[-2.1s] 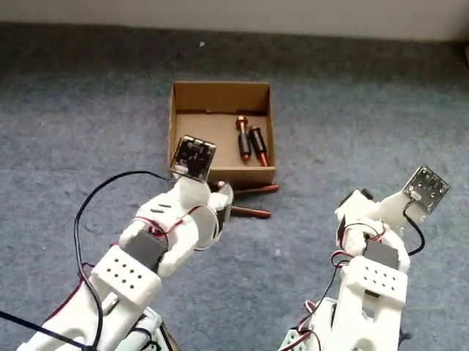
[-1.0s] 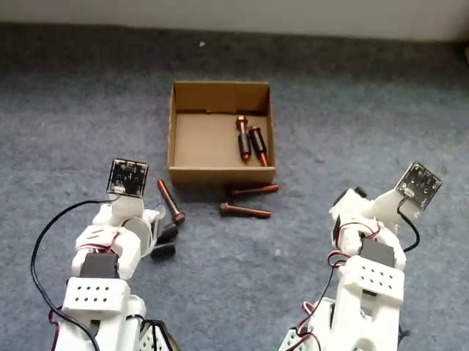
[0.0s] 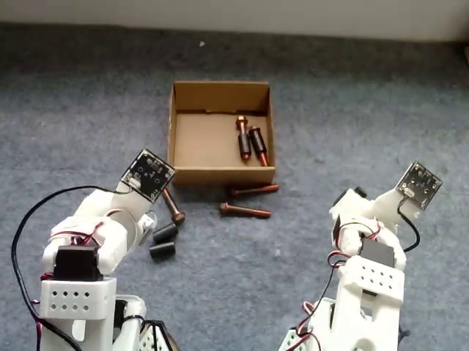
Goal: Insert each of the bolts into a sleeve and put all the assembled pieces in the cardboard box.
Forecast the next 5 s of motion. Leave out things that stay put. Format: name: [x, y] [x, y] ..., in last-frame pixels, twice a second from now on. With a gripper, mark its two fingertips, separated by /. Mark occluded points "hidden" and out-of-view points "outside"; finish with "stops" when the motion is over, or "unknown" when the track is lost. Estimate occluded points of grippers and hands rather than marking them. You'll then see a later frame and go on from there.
left gripper: [145, 206]/[152, 214] [148, 202]/[151, 215] [156, 197]/[156, 215] [169, 191]/[168, 215] [179, 188]/[176, 217] [190, 191]/[188, 217] [198, 193]/[197, 217] [202, 193]/[204, 217] [201, 194]/[205, 217] [197, 196]/[198, 213] [202, 198]/[203, 210]

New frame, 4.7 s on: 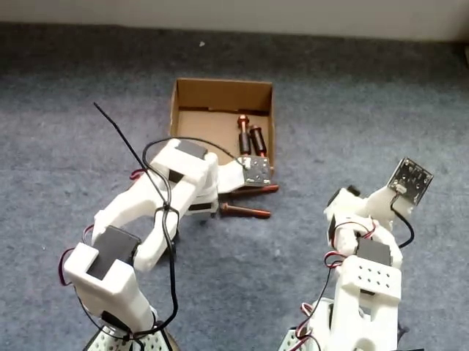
copper bolt: hidden hidden hidden hidden [178, 171] [165, 168] [167, 160] [179, 166] [193, 175] [193, 173] [197, 175]
black sleeve: [352, 194] [352, 193] [341, 196] [304, 189] [262, 186] [223, 205] [212, 206] [210, 203] stops
left gripper: [198, 197]/[199, 213] [204, 199]/[206, 208] [203, 192]/[208, 200] [190, 179]/[198, 183] [174, 167]/[186, 167] [157, 163]/[173, 163] [157, 154]/[174, 149] [170, 159]/[188, 154] [184, 167]/[203, 164] [184, 164]/[203, 162] [188, 166]/[207, 165]
right gripper: [342, 189]/[358, 198] [342, 188]/[358, 197] [331, 191]/[348, 199] [295, 187]/[312, 190] [253, 187]/[271, 184] [215, 210]/[231, 201] [205, 211]/[220, 201] [202, 211]/[216, 196] [199, 211]/[212, 191] stops

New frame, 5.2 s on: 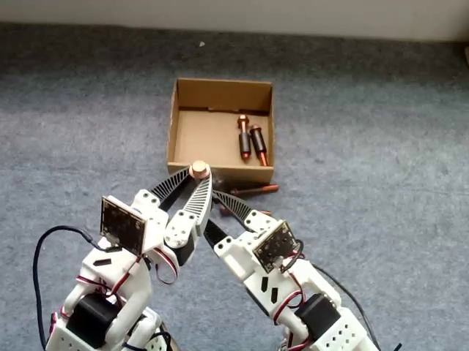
copper bolt: [199, 178] [204, 185] [208, 193] [210, 198] [220, 196] [233, 191] [247, 184] [258, 175] [255, 156] [240, 134] [226, 134]
black sleeve: [207, 202] [209, 201] [209, 201] [211, 202] [220, 198] [232, 192] [246, 185] [258, 176] [255, 158] [240, 135] [226, 134]
left gripper: [191, 167]/[209, 168] [195, 174]/[217, 178] [195, 183]/[224, 193] [188, 184]/[217, 195] [164, 184]/[181, 187] [136, 192]/[142, 190] [136, 209]/[142, 210] stops
right gripper: [201, 211]/[213, 191] [203, 209]/[218, 188] [203, 208]/[219, 187] [204, 209]/[218, 189] [212, 202]/[227, 187] [223, 191]/[240, 182] [236, 184]/[253, 177] [247, 175]/[265, 170] [245, 157]/[263, 151] [231, 135]/[248, 131] [218, 136]/[234, 133]

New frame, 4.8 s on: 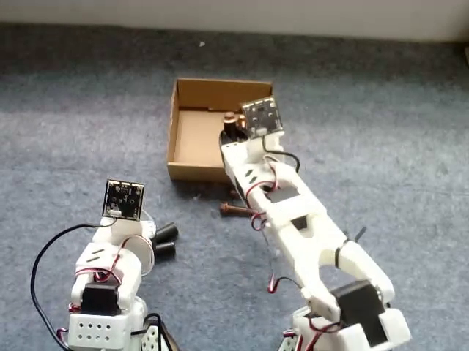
copper bolt: [232, 130] [218, 140] hidden hidden hidden [223, 149] stops
black sleeve: [231, 131] [218, 139] hidden hidden hidden [222, 147] stops
left gripper: [136, 209]/[142, 210] [136, 209]/[142, 210] [136, 209]/[142, 210] [136, 209]/[142, 210] [122, 211]/[128, 211] [108, 212]/[114, 212] [95, 214]/[101, 214] [83, 216]/[88, 215] [73, 217]/[78, 216] stops
right gripper: [223, 132]/[240, 129] [210, 143]/[226, 137] [216, 141]/[233, 135] [221, 140]/[241, 133] [199, 180]/[213, 171] [177, 221]/[186, 209] [166, 239]/[174, 224] [164, 242]/[173, 224] [161, 244]/[171, 223] [166, 244]/[174, 223] [169, 238]/[177, 224]

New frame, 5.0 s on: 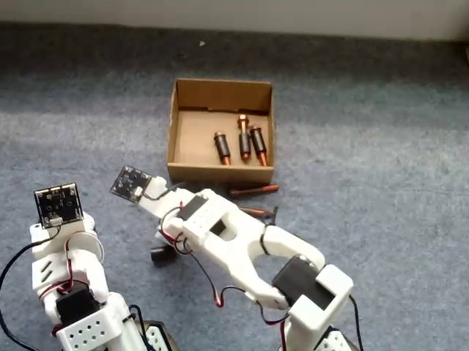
black sleeve: hidden hidden hidden hidden hidden hidden [229, 234] [257, 223] [293, 201] [319, 191] [333, 186]
left gripper: [75, 216]/[81, 214] [75, 216]/[81, 214] [75, 216]/[81, 214] [75, 216]/[81, 214] [75, 216]/[81, 214] [80, 213]/[86, 212] [81, 213]/[87, 211] [97, 208]/[103, 207] [122, 201]/[128, 200] [153, 187]/[158, 188] [177, 176]/[182, 178]
right gripper: [169, 238]/[177, 224] [183, 241]/[192, 227] [197, 243]/[206, 230] [207, 246]/[216, 233] [210, 249]/[220, 236] [215, 252]/[224, 239] [223, 243]/[236, 232] [248, 228]/[266, 222] [282, 201]/[301, 203] [308, 188]/[327, 193] [322, 183]/[341, 189]

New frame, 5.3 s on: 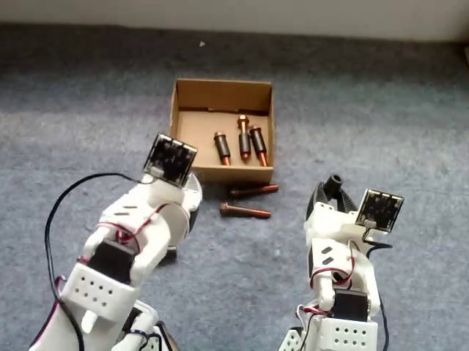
copper bolt: [245, 211] [245, 211] [245, 211] [245, 211] [245, 211] [245, 211] [245, 211] [238, 220] [230, 226] [220, 218] [220, 214]
left gripper: [187, 172]/[193, 173] [218, 178]/[224, 179] [228, 195]/[239, 192] [224, 210]/[240, 201] [224, 214]/[239, 202] [224, 218]/[238, 203] [224, 222]/[237, 204] [222, 219]/[234, 207] [220, 215]/[230, 208] [213, 203]/[223, 201] [212, 200]/[223, 197]

